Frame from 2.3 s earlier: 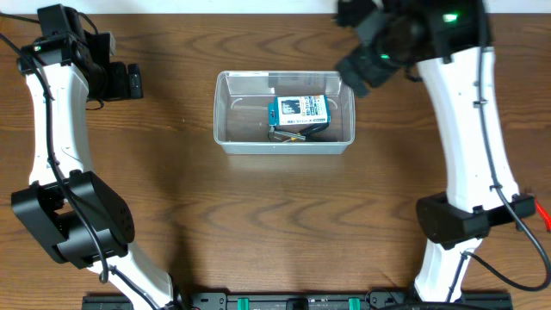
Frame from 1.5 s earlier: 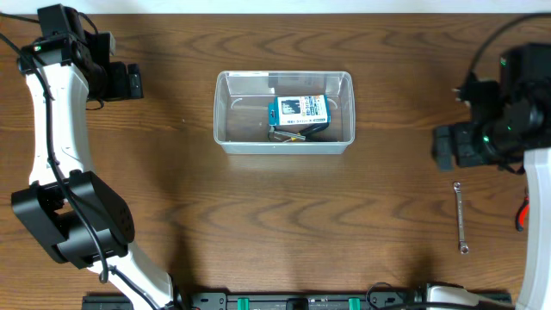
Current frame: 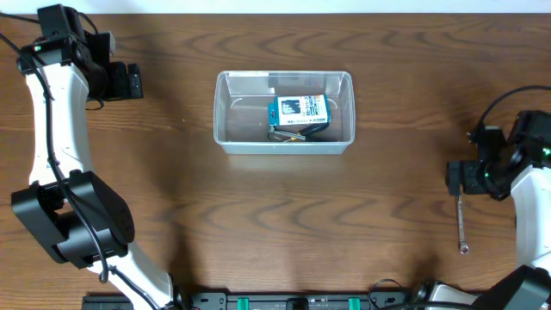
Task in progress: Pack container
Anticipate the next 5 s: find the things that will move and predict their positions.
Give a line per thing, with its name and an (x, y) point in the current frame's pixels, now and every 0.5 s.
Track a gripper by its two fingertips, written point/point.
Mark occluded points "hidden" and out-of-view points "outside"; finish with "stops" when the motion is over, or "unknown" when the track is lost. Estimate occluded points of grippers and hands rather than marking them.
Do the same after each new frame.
robot's right gripper: (448, 181)/(493, 179) (436, 191)/(476, 192) (435, 197)/(475, 198) (440, 201)/(476, 209) (440, 204)/(480, 209) (449, 217)/(491, 217) (450, 216)/(492, 216) (447, 215)/(489, 216) (445, 216)/(486, 217) (445, 217)/(485, 217) (450, 216)/(480, 217)

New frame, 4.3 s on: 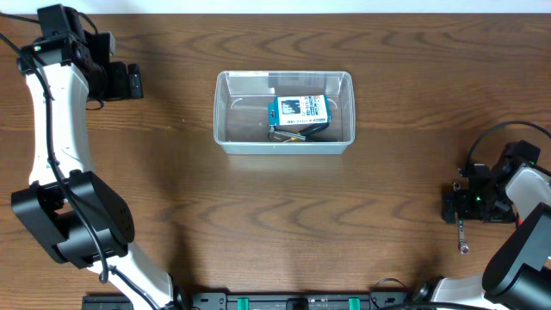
silver wrench: (461, 217) (461, 217) (461, 217) (461, 217) (463, 217) (464, 209) (467, 170) (470, 130) (437, 89) (349, 45) (323, 61)
robot's right gripper: (445, 217)/(486, 217) (449, 216)/(482, 217) (453, 216)/(477, 217) (457, 215)/(470, 215) (461, 214)/(466, 214) (461, 213)/(464, 213) (462, 212)/(464, 212) (470, 173)/(471, 173) (449, 39)/(450, 39) (328, 29)/(329, 27) (299, 67)/(299, 66)

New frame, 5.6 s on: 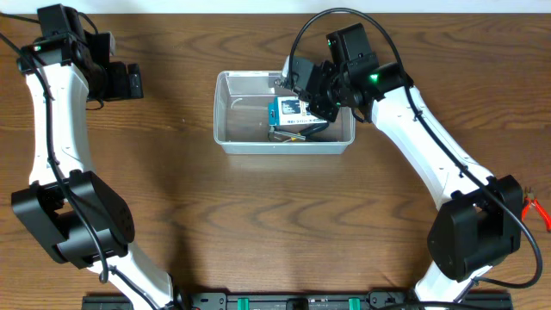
silver wrench: (309, 98) (307, 116) (306, 123) (305, 130) (305, 134) stops
robot's right gripper: (301, 98)/(302, 97) (303, 117)/(303, 115) (303, 122)/(304, 121) (303, 126)/(304, 125) (301, 132)/(305, 119) (288, 95)/(308, 60) (364, 70)/(409, 48) (435, 74)/(493, 80) (476, 109)/(528, 137) (502, 152)/(549, 187) (492, 173)/(538, 202)

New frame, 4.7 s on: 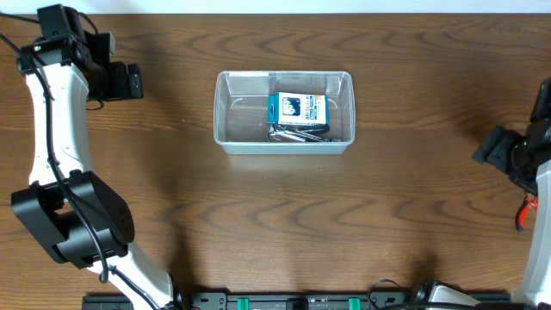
robot's right gripper: (486, 157)/(534, 185) (500, 176)/(544, 206) (502, 179)/(546, 206) (483, 190)/(524, 214) (494, 188)/(537, 209) (505, 193)/(548, 217) (497, 197)/(538, 220) (500, 194)/(540, 215) (495, 195)/(535, 216) (499, 197)/(531, 213) (504, 199)/(526, 210)

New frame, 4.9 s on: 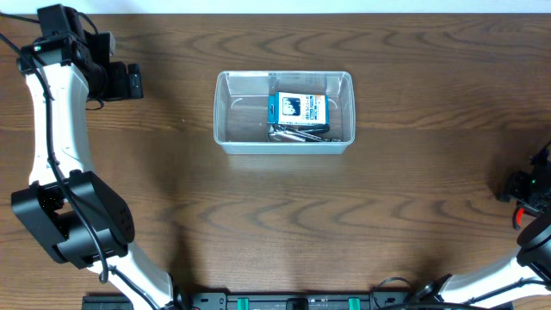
red-handled pliers: (530, 209) (525, 207) (523, 205) (515, 182) (499, 127) (484, 71) (382, 40) (321, 68) (321, 88) (320, 104) (318, 117)
robot's right gripper: (503, 199)/(527, 211) (507, 201)/(523, 209) (511, 203)/(519, 207) (514, 204)/(516, 205) (513, 189)/(515, 190) (485, 85)/(486, 85) (355, 40)/(357, 39) (317, 82)/(318, 81) (318, 100)/(319, 99) (319, 110)/(320, 109) (319, 119)/(320, 119)

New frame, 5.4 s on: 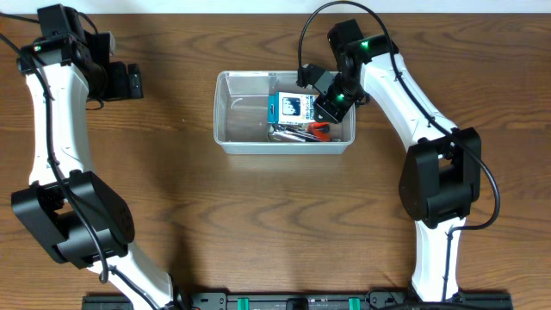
robot's right gripper: (317, 119)/(320, 115) (303, 113)/(327, 91) (339, 43)/(381, 20) (460, 43)/(525, 41) (486, 103)/outside (475, 141)/(539, 156) (437, 139)/(490, 147) (415, 138)/(463, 145) (414, 142)/(461, 151) (431, 112)/(483, 118) (435, 146)/(491, 147)

